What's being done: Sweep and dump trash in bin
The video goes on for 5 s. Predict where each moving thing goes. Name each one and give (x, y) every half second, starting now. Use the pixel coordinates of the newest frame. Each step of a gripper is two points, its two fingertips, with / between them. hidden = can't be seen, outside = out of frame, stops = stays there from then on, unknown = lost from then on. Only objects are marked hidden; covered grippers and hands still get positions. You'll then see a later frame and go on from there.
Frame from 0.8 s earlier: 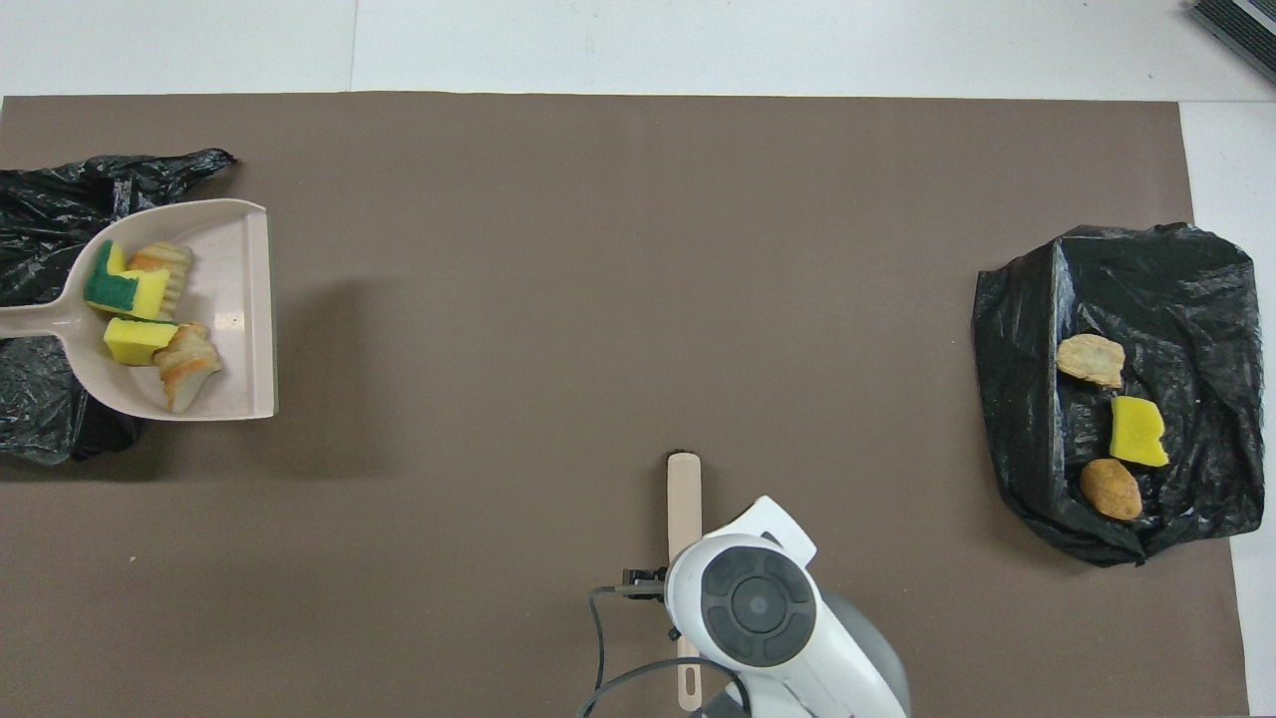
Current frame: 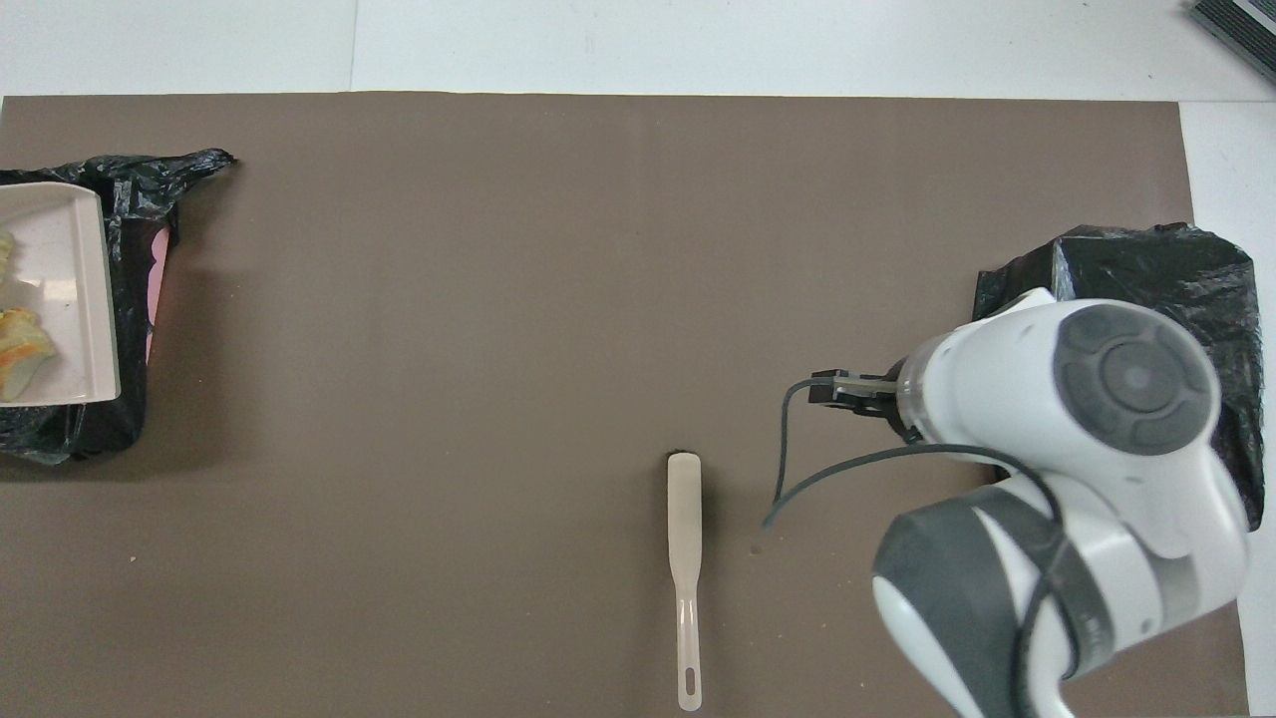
beige dustpan: (20, 295) (6, 303) hidden hidden hidden hidden (12, 263) (61, 269) (165, 266) (285, 254) (415, 252)
yellow and green sponge: hidden hidden (8, 275) (79, 268) (84, 267) (84, 267) (84, 267) hidden hidden hidden hidden
yellow sponge piece: hidden hidden (8, 321) (66, 325) (70, 325) (70, 325) hidden hidden hidden hidden hidden
ridged pastry piece: (2, 255) hidden (2, 243) (52, 266) (56, 267) (56, 267) hidden hidden hidden hidden (56, 267)
golden pastry piece: (20, 351) hidden (22, 363) (48, 369) (50, 369) (50, 369) (50, 369) (50, 369) (50, 369) (50, 369) hidden
robot's left gripper: outside outside outside outside outside outside outside outside (21, 347)/(3, 320) (188, 348)/(161, 330) (358, 359)/(328, 350)
robot's right gripper: (922, 410)/(832, 394) (1103, 396)/(998, 394) (1168, 396)/(1062, 386) (1229, 379)/(1126, 385) (1246, 345)/(1140, 351) (1233, 336)/(1127, 340) (1226, 340)/(1119, 345) (1197, 342)/(1088, 349) (1260, 338)/(1151, 340) outside/(1165, 335) outside/(1164, 335)

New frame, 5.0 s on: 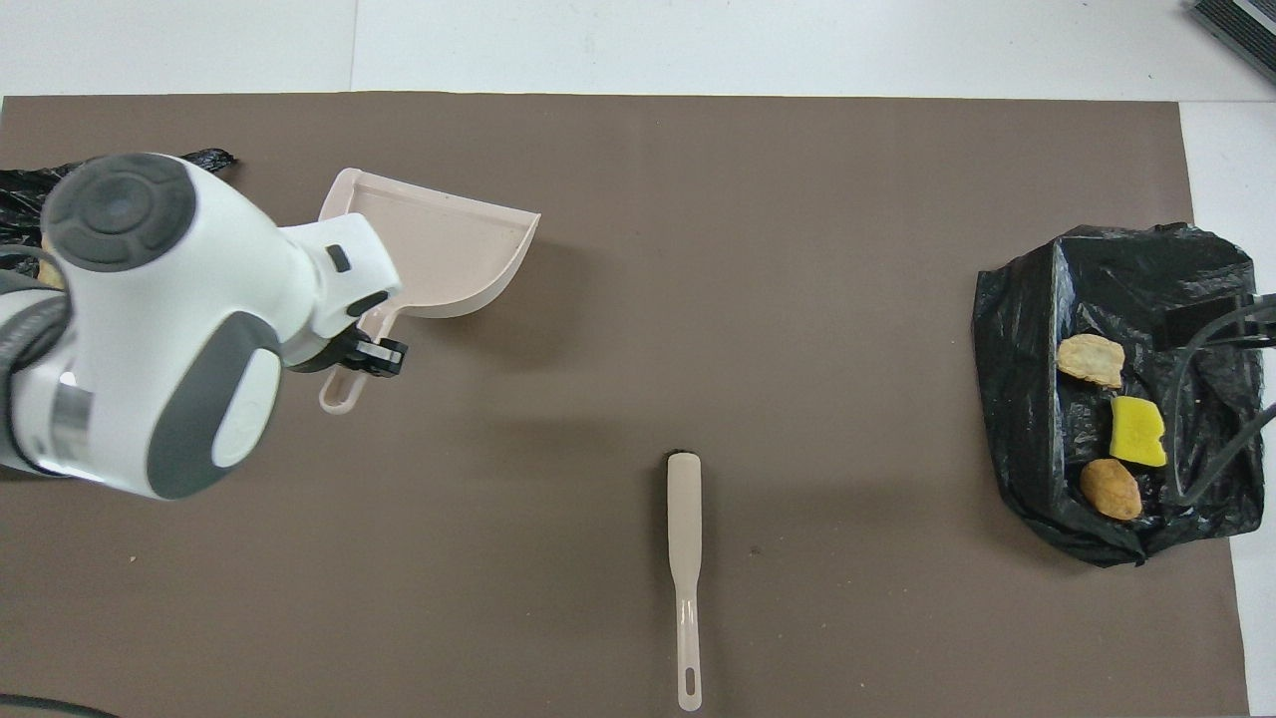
beige dustpan: (425, 253) (556, 277) (648, 289) (665, 283) stops
robot's left gripper: (373, 360)/(343, 352) (566, 392)/(539, 386) (665, 378)/(638, 377) (672, 369)/(646, 369) (672, 374)/(616, 373) (599, 319)/(518, 328) (442, 260)/(354, 266) (269, 257)/(173, 252) (100, 283)/outside (97, 301)/outside (87, 334)/outside
robot's right gripper: outside/(1164, 335) outside/(1164, 335) outside/(1164, 335) outside/(1164, 335) (1274, 332)/(1164, 335) (1249, 328)/(1137, 336) stops

